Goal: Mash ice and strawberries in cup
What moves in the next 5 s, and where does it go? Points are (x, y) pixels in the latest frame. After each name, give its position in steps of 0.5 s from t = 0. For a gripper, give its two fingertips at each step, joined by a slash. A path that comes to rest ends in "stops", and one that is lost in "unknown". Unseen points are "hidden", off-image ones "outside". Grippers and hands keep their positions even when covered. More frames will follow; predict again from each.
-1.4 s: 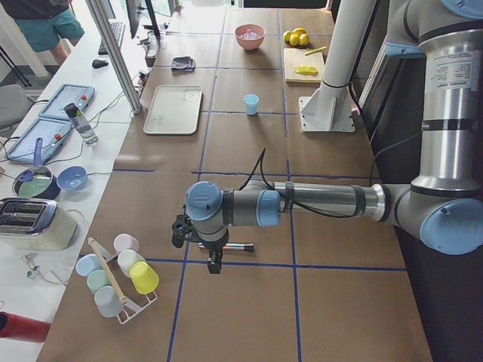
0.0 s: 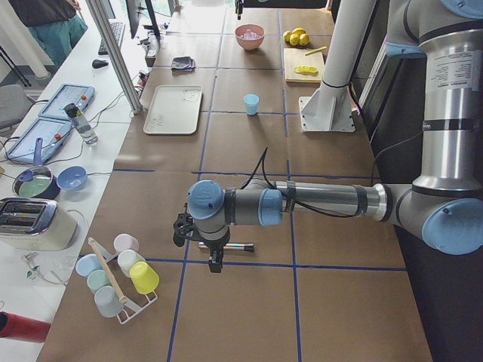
robot's right gripper: (240, 21)/(238, 15) (243, 25)/(241, 20) (246, 28)/(244, 25) (248, 31)/(246, 27) (249, 32)/(247, 28) (250, 33)/(248, 30) (251, 35)/(249, 31) (250, 35)/(249, 33) (250, 29)/(249, 28) (247, 19)/(246, 17) (234, 20)/(233, 18)

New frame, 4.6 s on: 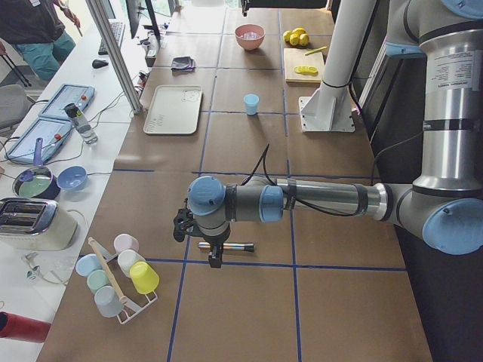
robot's right gripper: (245, 17)/(244, 16) (232, 24)/(231, 22) (238, 56)/(237, 54) (252, 84)/(251, 81) (253, 97)/(252, 94) (252, 98)/(251, 95) (252, 99)/(251, 92) (252, 85)/(250, 75) (247, 53)/(245, 44) (243, 30)/(243, 22) (246, 27)/(247, 20)

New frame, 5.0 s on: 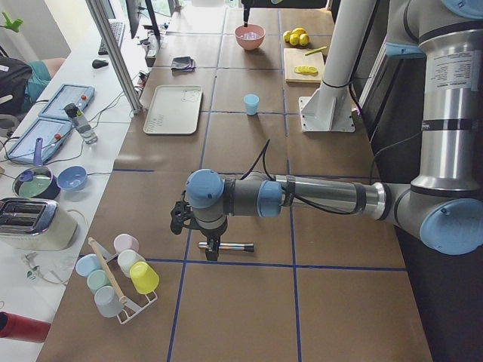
robot's right gripper: (246, 28)/(247, 20) (248, 31)/(250, 24) (249, 33)/(251, 25) (251, 36)/(252, 28) (253, 39)/(254, 32) (253, 40)/(254, 34) (254, 40)/(254, 35) (254, 39)/(254, 35) (255, 35)/(255, 33) (248, 29)/(248, 27) (234, 48)/(234, 46)

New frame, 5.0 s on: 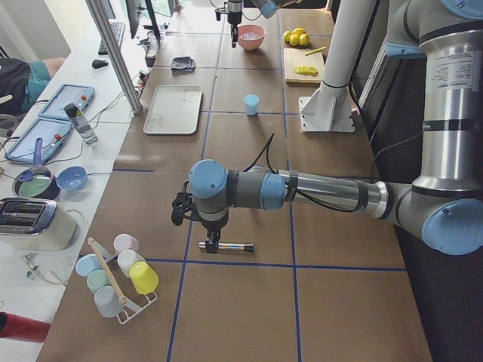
robot's right gripper: (234, 49)/(234, 47) (238, 72)/(237, 70) (247, 88)/(247, 86) (252, 98)/(251, 95) (250, 100)/(249, 97) (252, 99)/(249, 91) (248, 77)/(247, 67) (241, 47)/(241, 39) (238, 30)/(241, 22) (240, 33)/(242, 27) (245, 35)/(247, 28)

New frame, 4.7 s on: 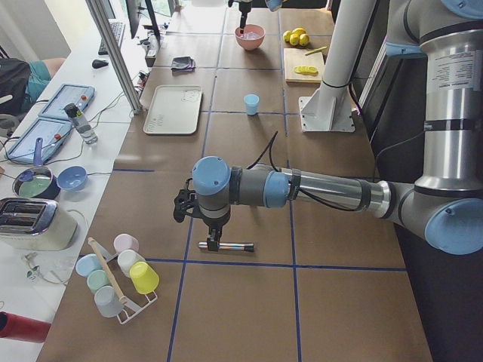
robot's right gripper: (242, 34)/(244, 28) (245, 35)/(247, 29) (245, 38)/(246, 32) (245, 39)/(246, 34) (246, 39)/(247, 34) (246, 39)/(247, 35) (247, 38)/(248, 36) (250, 32)/(251, 30) (244, 27)/(244, 25) (237, 42)/(237, 40) (247, 67)/(247, 65)

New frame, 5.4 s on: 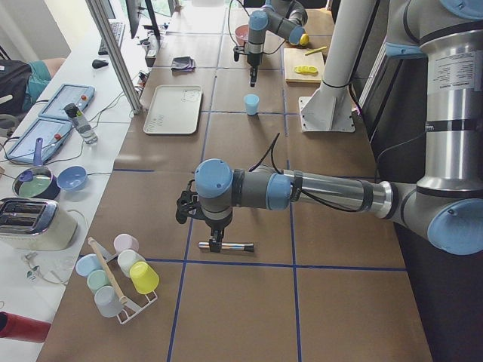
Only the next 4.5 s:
robot's left gripper: (218, 246)/(223, 219) (218, 246)/(223, 219) (218, 246)/(223, 219) (216, 239)/(223, 213) (225, 204)/(228, 182) (237, 202)/(238, 182) (246, 202)/(246, 184) (247, 206)/(247, 188) (249, 208)/(249, 191) (250, 208)/(250, 192)
robot's right gripper: (252, 87)/(252, 84) (251, 97)/(251, 94) (251, 98)/(251, 94) (251, 96)/(251, 85) (240, 70)/(240, 62) (228, 49)/(227, 41) (224, 35)/(222, 27) stops

